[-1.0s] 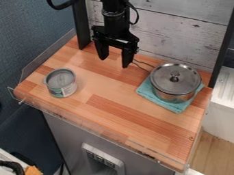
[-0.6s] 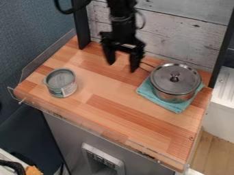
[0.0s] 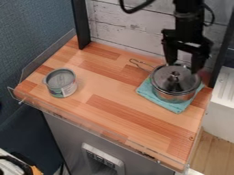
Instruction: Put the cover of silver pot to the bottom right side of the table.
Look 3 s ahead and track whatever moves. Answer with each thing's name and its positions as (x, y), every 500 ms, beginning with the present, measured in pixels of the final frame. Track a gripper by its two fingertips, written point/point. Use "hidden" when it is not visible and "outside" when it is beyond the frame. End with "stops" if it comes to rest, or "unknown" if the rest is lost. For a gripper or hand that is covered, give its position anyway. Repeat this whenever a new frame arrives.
silver pot lid: (175, 79) (175, 80) (176, 80) (173, 73) (158, 81) (142, 105) (138, 120)
black robot gripper: (171, 66)/(194, 73) (169, 74)/(189, 84) (168, 79)/(181, 85) (166, 75)/(174, 78) (151, 83)/(159, 86) (136, 107)/(143, 111) (132, 121)/(139, 125)

